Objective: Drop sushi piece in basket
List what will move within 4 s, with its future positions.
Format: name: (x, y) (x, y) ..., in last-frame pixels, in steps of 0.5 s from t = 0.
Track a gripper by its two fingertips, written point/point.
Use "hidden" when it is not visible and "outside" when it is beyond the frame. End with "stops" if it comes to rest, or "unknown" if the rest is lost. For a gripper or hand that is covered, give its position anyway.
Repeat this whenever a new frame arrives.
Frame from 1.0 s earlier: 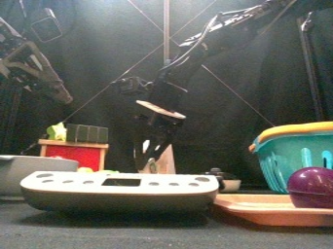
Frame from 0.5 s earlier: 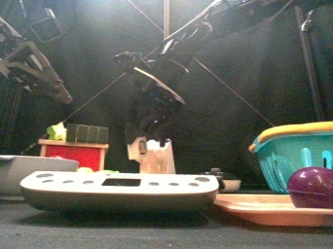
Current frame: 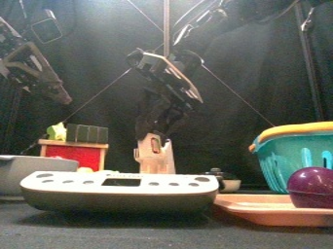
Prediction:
wooden sushi block: (150, 146) (194, 150) (211, 161) (228, 172) (240, 152) (251, 124) hidden hidden hidden
teal basket with yellow handles: (308, 157) (308, 157) (314, 158) (319, 160) stops
right gripper: (139, 141)/(156, 139) (184, 146)/(201, 144) (200, 157)/(218, 156) (217, 169)/(235, 167) (230, 148)/(248, 147) (242, 120)/(260, 119) (258, 131)/(277, 131) (276, 154)/(295, 153) (288, 167)/(307, 167)

